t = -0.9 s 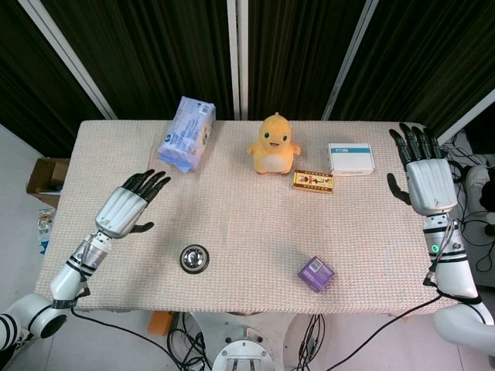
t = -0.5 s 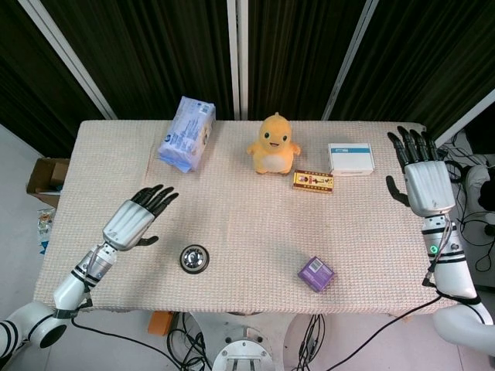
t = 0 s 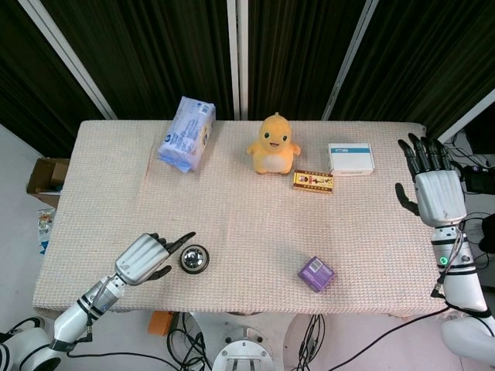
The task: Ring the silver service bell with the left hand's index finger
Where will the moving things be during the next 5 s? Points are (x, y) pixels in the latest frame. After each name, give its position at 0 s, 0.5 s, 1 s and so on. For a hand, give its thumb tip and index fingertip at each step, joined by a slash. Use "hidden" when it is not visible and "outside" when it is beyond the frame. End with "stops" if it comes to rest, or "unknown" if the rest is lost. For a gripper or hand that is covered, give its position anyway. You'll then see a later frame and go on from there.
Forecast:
left robot hand: (170, 267)/(194, 233) (162, 275)/(185, 249) (166, 278)/(189, 253) (167, 279)/(191, 254) (169, 278)/(192, 254) (169, 279)/(193, 256) (168, 280)/(192, 256) (168, 278)/(191, 255) (170, 277)/(190, 254) (169, 276)/(189, 254) (148, 269)/(159, 236)
right robot hand: (398, 185)/(400, 141) (396, 189)/(397, 148) (399, 189)/(400, 147) (400, 189)/(402, 147) (403, 190)/(405, 148) (404, 190)/(406, 148) (404, 191)/(407, 149) (406, 191)/(408, 149) (407, 191)/(409, 149) (407, 191)/(409, 150) (417, 209)/(421, 166)

